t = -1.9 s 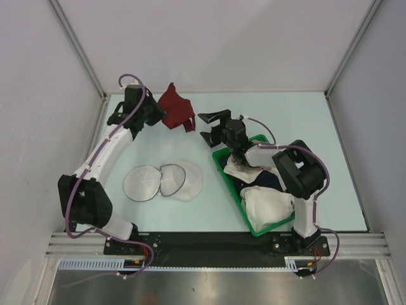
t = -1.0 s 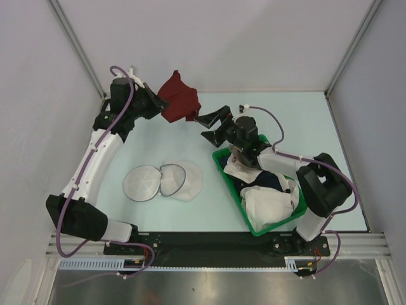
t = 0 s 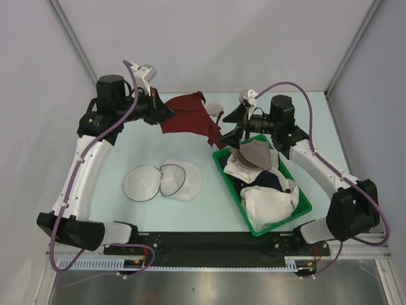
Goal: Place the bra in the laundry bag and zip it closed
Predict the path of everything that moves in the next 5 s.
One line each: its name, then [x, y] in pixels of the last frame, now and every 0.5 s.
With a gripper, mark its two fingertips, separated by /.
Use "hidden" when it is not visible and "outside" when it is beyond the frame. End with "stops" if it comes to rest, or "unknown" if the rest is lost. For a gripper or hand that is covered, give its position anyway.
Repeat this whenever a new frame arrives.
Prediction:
dark red bra: [190, 117] [192, 118] [194, 119] [196, 123] [197, 131] [199, 138] [201, 142] stops
robot's left gripper: [175, 113]/[175, 113] [179, 117]/[179, 117] [178, 114]/[178, 114] [183, 117]/[183, 117] [190, 133]/[190, 133] [192, 142]/[192, 142] [194, 145]/[194, 145] [188, 148]/[197, 145] [175, 149]/[188, 143] [180, 146]/[193, 139] [186, 148]/[199, 141]
robot's right gripper: [217, 139]/[222, 121] [209, 145]/[213, 127] [209, 141]/[210, 140] [204, 145]/[204, 145] [197, 145]/[197, 145] [197, 138]/[198, 140] [192, 129]/[196, 132] [193, 138]/[198, 141] [194, 141]/[201, 144] [193, 135]/[202, 138] [201, 123]/[214, 128]

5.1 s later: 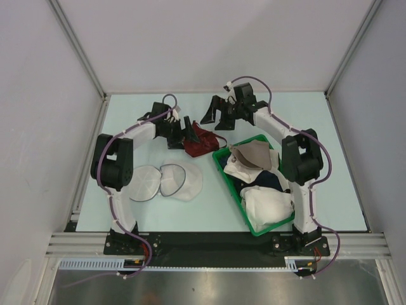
dark red bra: [202, 141] [203, 140] [204, 139] [187, 125] [166, 135] [152, 156] [149, 170] [159, 171] [170, 172] [179, 176] [185, 179]
white mesh laundry bag: [163, 182] [163, 182] [163, 182] [163, 182] [163, 182] [163, 182] [164, 181] [165, 180] [168, 180] [173, 184] [178, 187]
robot's left gripper: [186, 148]/[199, 142] [189, 149]/[198, 144] [195, 144]/[195, 144] [177, 130]/[177, 130] [156, 144]/[156, 144] [140, 170]/[140, 170] [138, 177]/[138, 177] [152, 181]/[152, 181] [161, 180]/[161, 180] [175, 184]/[175, 184] [183, 186]/[183, 186]
robot's right gripper: [201, 123]/[214, 129] [205, 130]/[218, 136] [210, 128]/[225, 132] [213, 137]/[231, 137] [196, 161]/[211, 155] [184, 172]/[193, 171] [185, 174]/[187, 174] [190, 167]/[190, 167] [188, 167]/[188, 167] [188, 167]/[188, 167] [191, 169]/[191, 169]

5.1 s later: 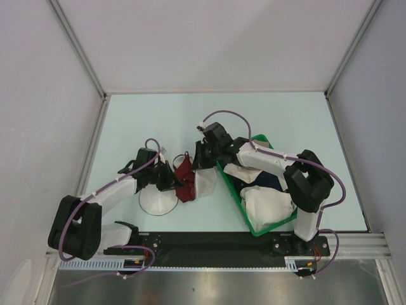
dark red bra: [185, 179] [188, 179] [189, 178] [190, 178] [193, 178] [192, 177] [192, 177] [192, 178] [190, 179] [189, 180] [190, 176]
white mesh laundry bag: [178, 187] [180, 186] [180, 186] [181, 185] [183, 185] [182, 185] [181, 185] [181, 184] [180, 182] [180, 179] [184, 174]
robot's left gripper: [183, 186]/[183, 186] [188, 186]/[188, 186] [177, 184]/[188, 179] [182, 184]/[185, 183] [191, 182]/[191, 182] [161, 185]/[177, 177] [140, 207]/[147, 198] [147, 199]/[147, 199] [142, 187]/[142, 187] [144, 183]/[144, 183] [152, 167]/[152, 167]
robot's right gripper: [192, 169]/[192, 169] [194, 169]/[194, 169] [197, 170]/[199, 170] [196, 164]/[201, 162] [199, 163]/[199, 163] [201, 162]/[201, 162] [199, 163]/[201, 162] [197, 162]/[203, 160] [182, 172]/[189, 168] [184, 180]/[190, 176] [187, 173]/[194, 170]

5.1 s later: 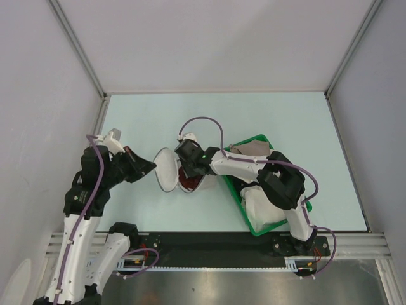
dark red bra: [190, 175] [190, 174] [192, 176] [193, 176] [193, 175] [191, 175] [185, 175] [180, 177] stops
white mesh laundry bag: [185, 172] [183, 172] [184, 173] [183, 173] [184, 173] [180, 173] [172, 175] [166, 177] stops
robot's left gripper: [155, 164]/[155, 164] [151, 159]/[151, 159] [154, 162]/[154, 162] [154, 163]/[154, 163] [154, 164]/[154, 164] [150, 165]/[150, 165] [132, 169]/[132, 169] [129, 172]/[129, 172] stops
robot's right gripper: [188, 172]/[195, 169] [186, 175]/[193, 172] [180, 176]/[190, 172] [187, 180]/[196, 177] [195, 135]/[212, 134] [197, 145]/[211, 152] [184, 149]/[197, 161] [189, 148]/[198, 164] [186, 144]/[191, 159] [190, 151]/[191, 153] [189, 149]/[189, 149]

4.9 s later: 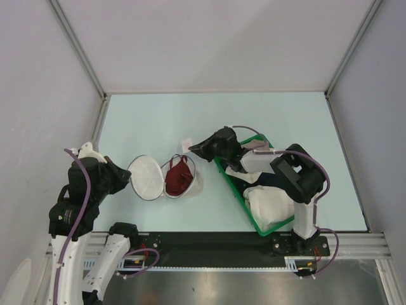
dark red bra: [179, 177] [178, 177] [178, 178] [178, 181] [177, 181] [178, 180] [174, 177] [155, 142] [156, 154] [158, 160] [158, 161]
white mesh laundry bag: [166, 177] [166, 177] [166, 178] [166, 178] [166, 178] [165, 178] [162, 175] [145, 139] [145, 153] [148, 163] [148, 164]
robot's left gripper: [129, 172]/[129, 172] [130, 172]/[130, 172] [131, 170]/[131, 170] [130, 168]/[130, 168] [128, 167]/[128, 167] [126, 166]/[126, 166] [126, 166]/[126, 166] [113, 130]/[113, 130] [107, 140]/[107, 140] [98, 138]/[112, 129] [161, 138]/[176, 137]
robot's right gripper: [190, 148]/[190, 148] [190, 159]/[190, 159] [189, 163]/[189, 163] [186, 174]/[186, 174] [185, 178]/[193, 171] [192, 162]/[200, 160] [192, 169]/[192, 169] [176, 131]/[176, 131] [171, 140]/[172, 140] [174, 139]/[194, 131] [233, 161]/[254, 152]

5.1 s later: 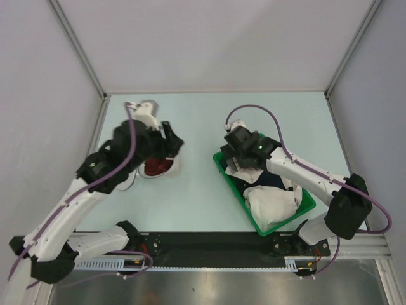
beige bra: [252, 155] [252, 155] [252, 155] [253, 152] [251, 137] [227, 133] [215, 178] [216, 198] [214, 195] [213, 187] [211, 180]
robot's left gripper: [169, 141]/[183, 141] [211, 171]/[224, 176] [181, 162]/[196, 163] [176, 162]/[190, 162] [178, 159]/[196, 160] [182, 148]/[199, 161] [197, 156]/[208, 177] [212, 182]/[215, 203] [207, 213]/[206, 216] [204, 205]/[204, 205] [210, 178]/[210, 178]
robot's right gripper: [236, 164]/[256, 155] [242, 162]/[261, 151] [244, 161]/[261, 150] [251, 155]/[258, 152] [258, 134]/[259, 133] [239, 133]/[240, 132] [224, 179]/[225, 179] [228, 195]/[228, 194] [229, 195]/[228, 195] [226, 183]/[230, 177] [235, 194]/[247, 172]

